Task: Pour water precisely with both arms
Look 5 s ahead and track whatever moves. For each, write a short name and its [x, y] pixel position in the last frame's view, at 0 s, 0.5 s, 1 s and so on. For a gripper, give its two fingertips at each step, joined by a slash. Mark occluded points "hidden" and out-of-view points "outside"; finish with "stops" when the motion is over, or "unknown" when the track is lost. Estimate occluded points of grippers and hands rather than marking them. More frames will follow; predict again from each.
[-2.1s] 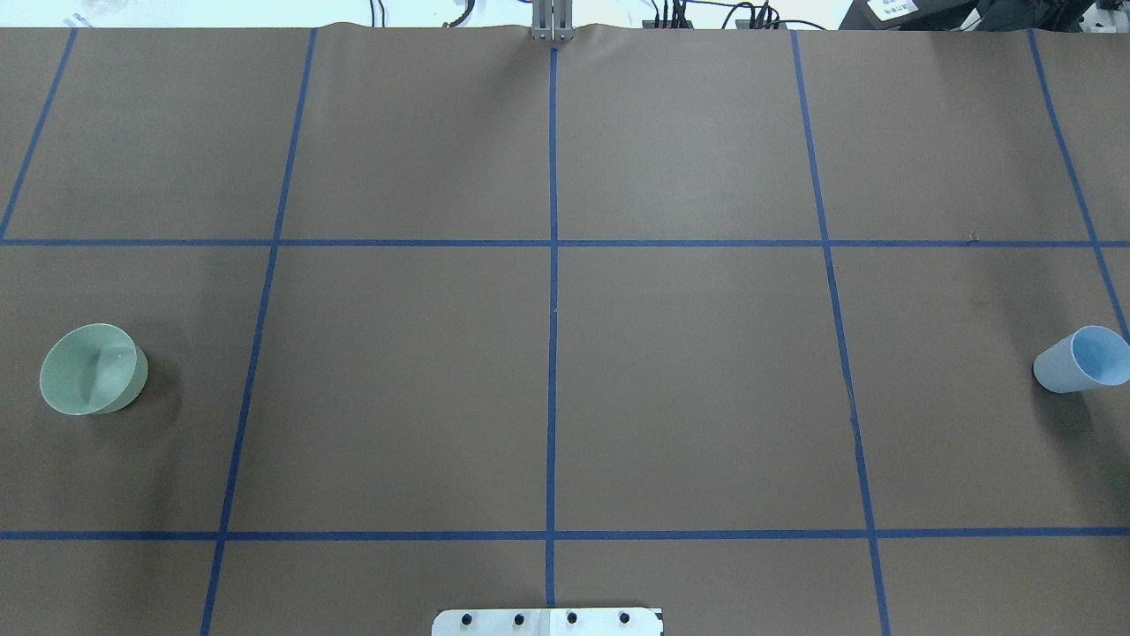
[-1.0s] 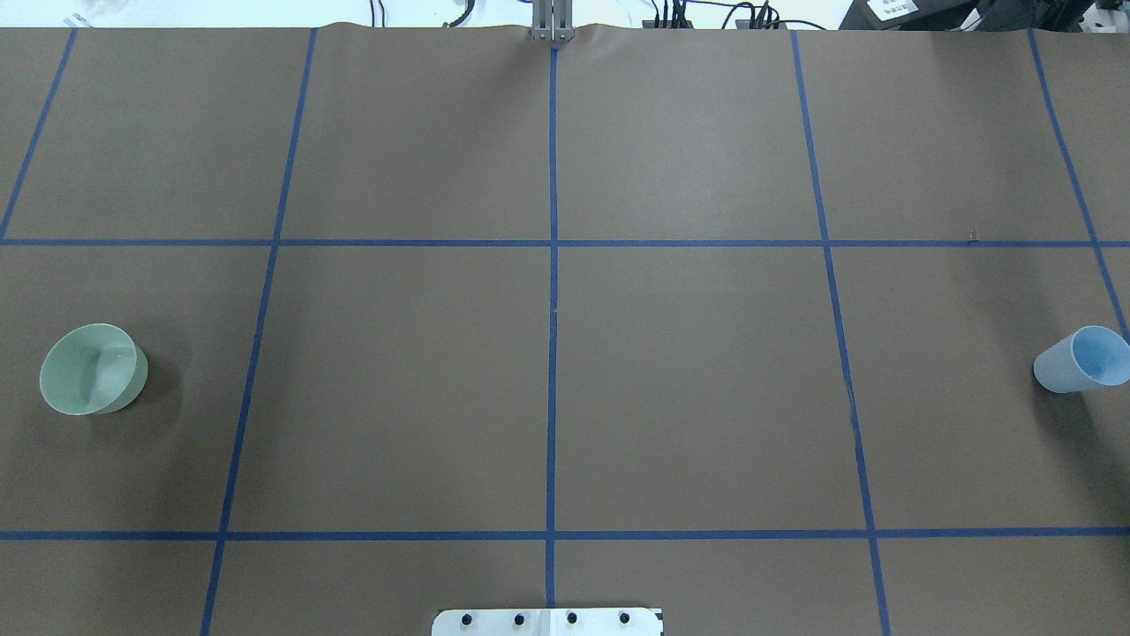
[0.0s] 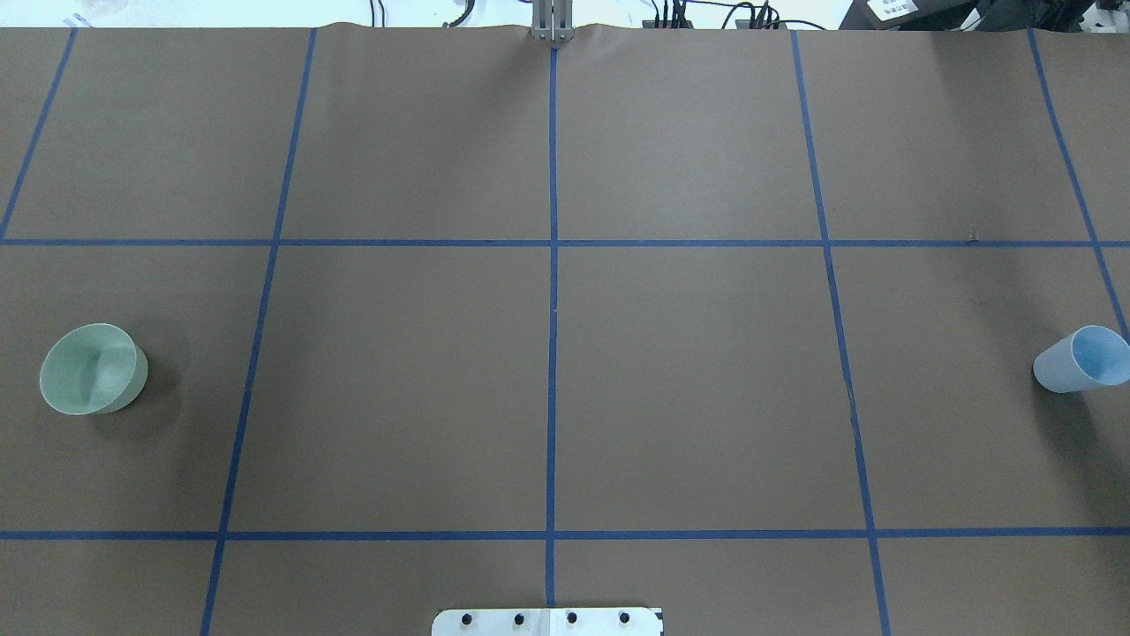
pale green bowl: [94, 369] [94, 369] [94, 369] [94, 369] [94, 369] [96, 369] [119, 362] [191, 333] [310, 283] [444, 296] [547, 306]
robot's left gripper: outside outside outside outside/[43, 325] [12, 339]/[69, 343] [40, 353]/[83, 358] [77, 357]/[78, 357] [148, 330]/[149, 330] [270, 276]/[271, 276] [421, 298]/[422, 298] [512, 305]/[513, 305]

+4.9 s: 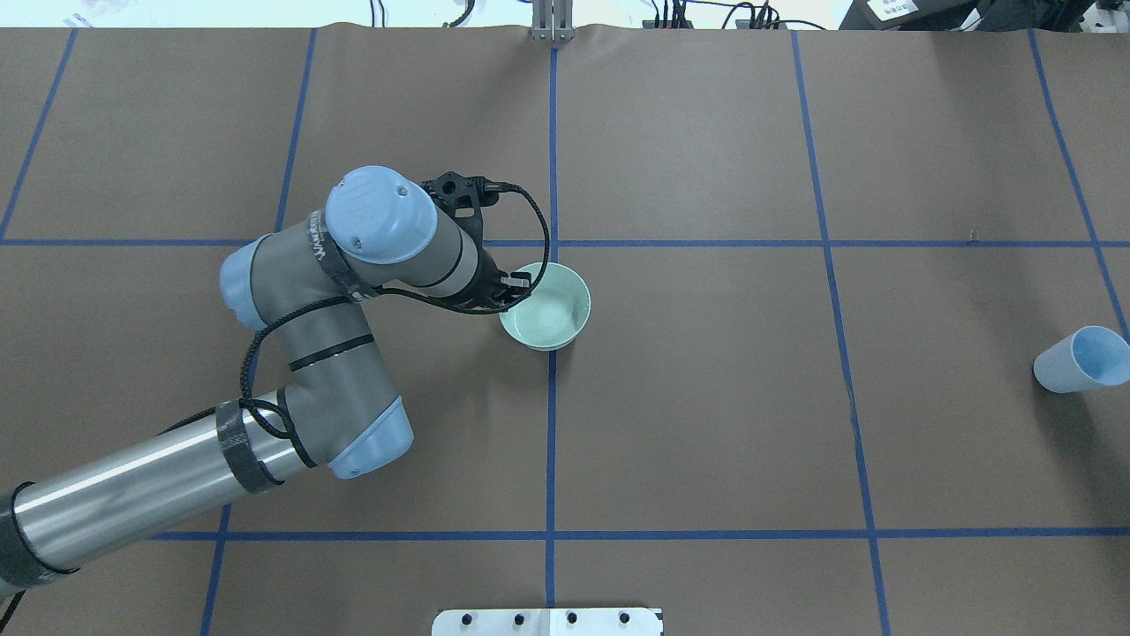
robot's left gripper: [502, 303]/[504, 303] [508, 302]/[525, 301] [423, 250]/[489, 255] [196, 180]/[262, 204] outside/[20, 158] outside outside stops
robot's right gripper: outside outside outside [1095, 203]/outside [993, 251]/[1081, 264] [995, 292]/[1085, 316] [1017, 331]/[1100, 365] [1036, 351]/[1111, 391] [1036, 357]/[1107, 399] [1047, 358]/[1116, 400] [1066, 347]/outside

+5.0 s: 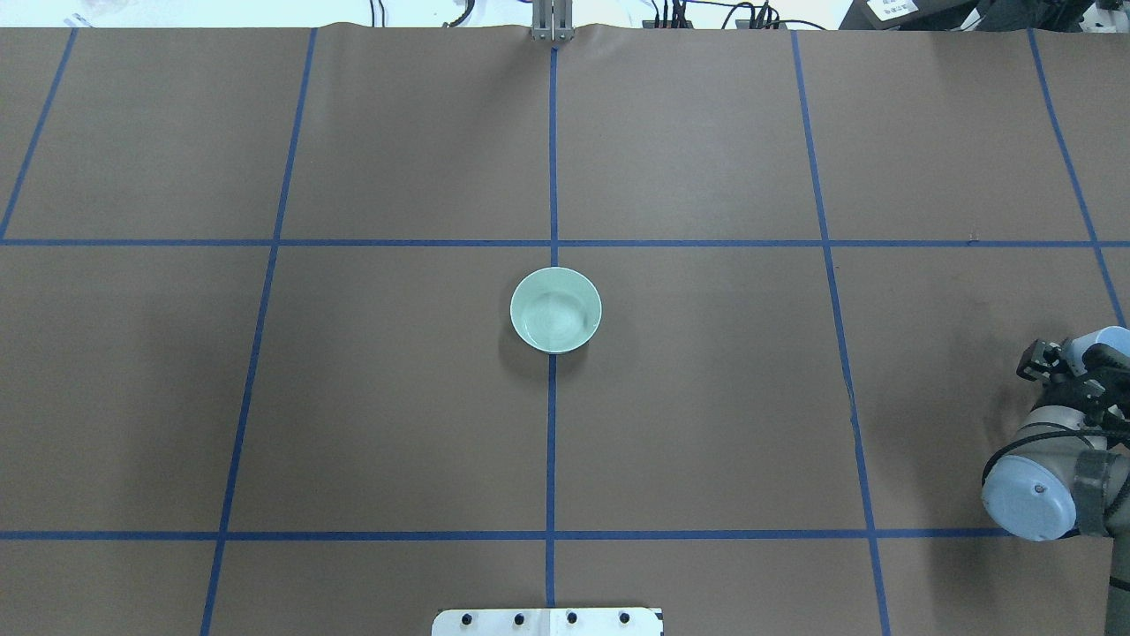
light blue cup: [1091, 359] [1078, 340] [1082, 332] [1081, 319] [1060, 282] [987, 255] [895, 240] [798, 242] [717, 272] [651, 312] [614, 329]
robot's right gripper: [1066, 346]/outside [1042, 322]/[1106, 364] [1060, 315]/[1120, 352] [1075, 303]/[1124, 334] [1052, 267]/[1101, 295] [966, 238]/[1015, 255] [859, 228]/[909, 231] [756, 236]/[804, 225] [687, 278]/[728, 252] [623, 327]/[659, 293] [585, 346]/[621, 311]

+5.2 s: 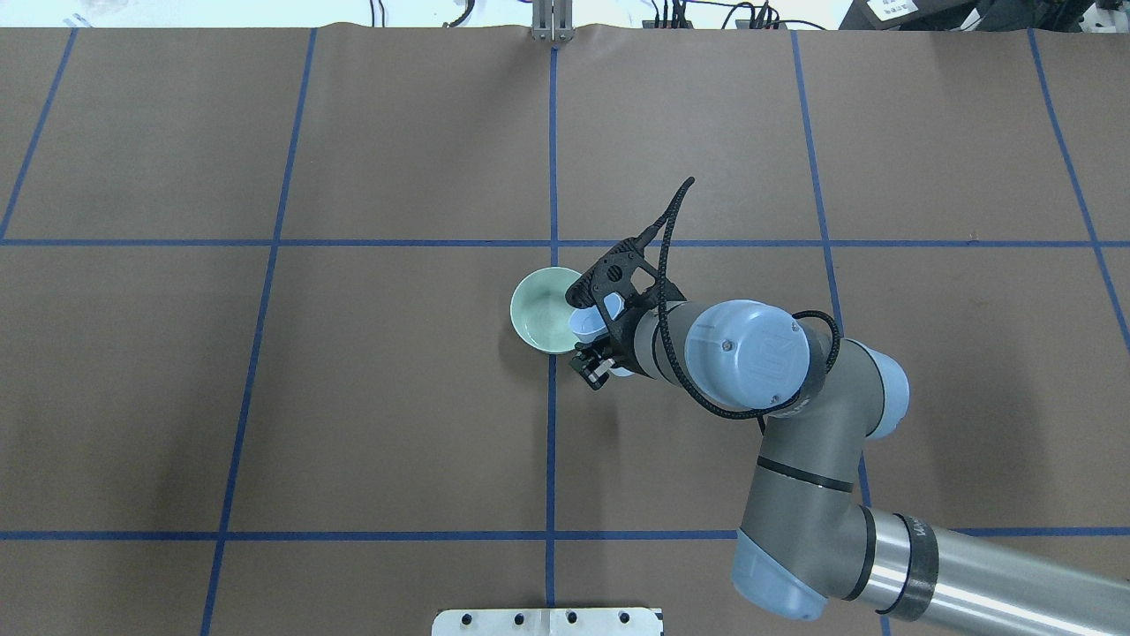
light blue cup: [604, 332] [603, 332] hidden hidden hidden hidden hidden hidden [566, 309] [587, 268] [660, 243]
robot's right gripper: [581, 347]/[617, 312] [584, 351]/[621, 316] [574, 348]/[613, 313] [573, 347]/[612, 312] [576, 348]/[614, 313] [576, 351]/[614, 316] [573, 351]/[612, 315] [554, 343]/[596, 310] [535, 318]/[584, 298] [543, 258]/[596, 254] [619, 215]/[669, 223]

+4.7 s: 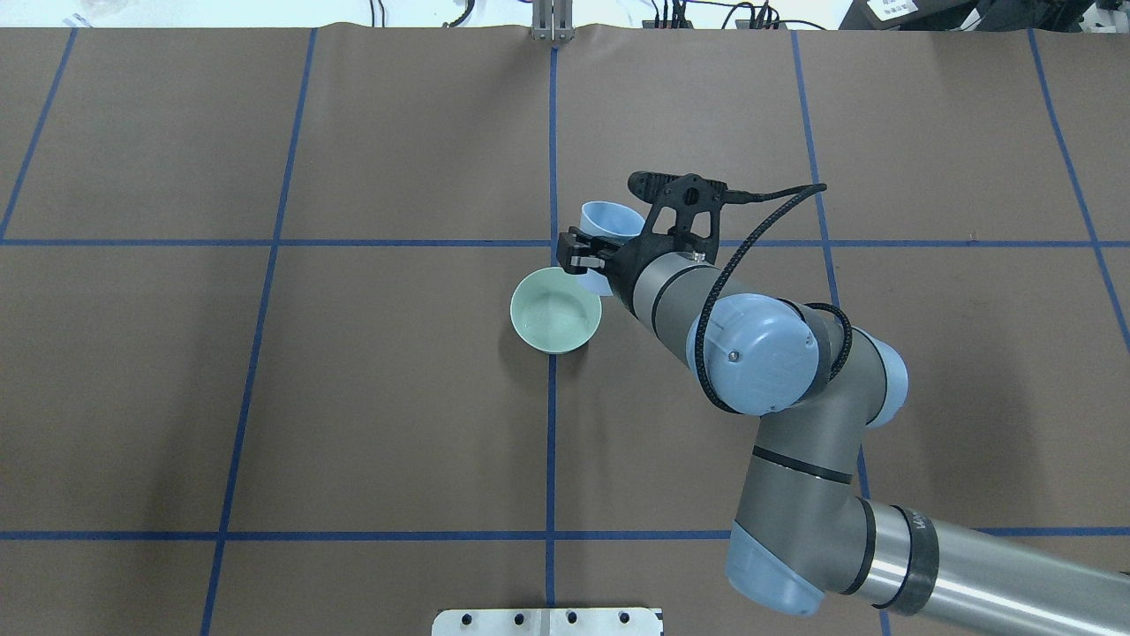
light blue cup: [607, 246] [710, 241] [813, 237] [901, 249] [953, 270] [966, 275] stops
robot's right gripper: [570, 235]/[622, 239] [671, 202]/[720, 213] [776, 203]/[824, 217] [881, 235]/[927, 247] [929, 252]/[976, 262] [932, 253]/[998, 264] [951, 232]/[1018, 246] [975, 203]/[1045, 219] [962, 183]/[1034, 195] [943, 176]/[1012, 179] [991, 175]/[1059, 171]

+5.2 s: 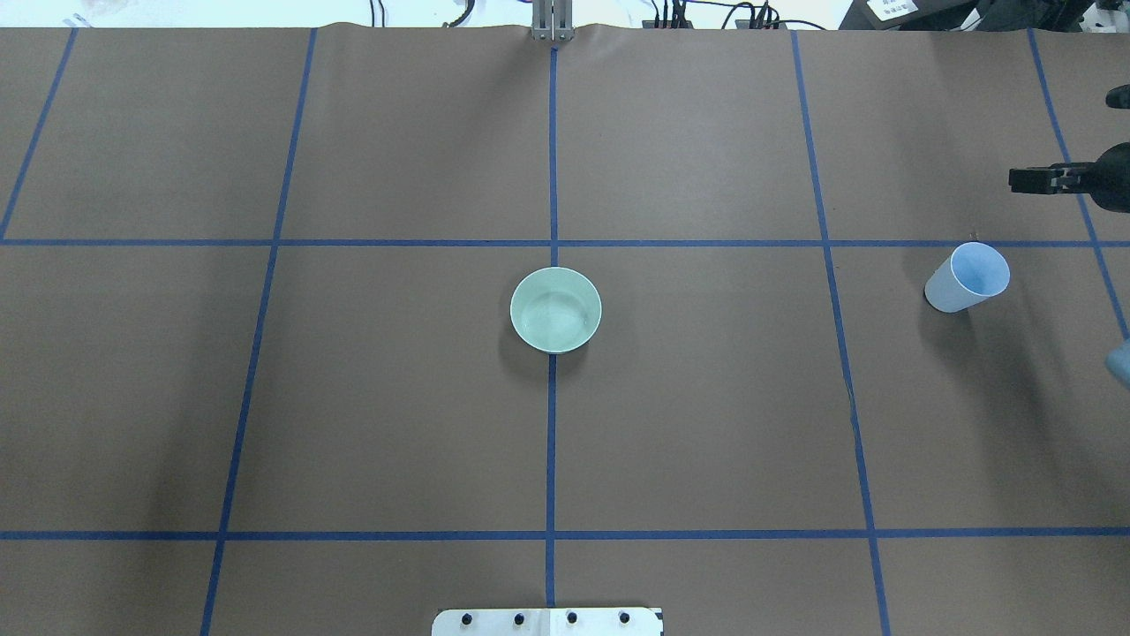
robot's left gripper: outside outside outside outside outside outside outside outside outside [45, 140]/[107, 143] [230, 220]/[295, 218]
robot's right gripper: [1016, 177]/[1085, 170] [1102, 193]/outside outside outside outside outside stops

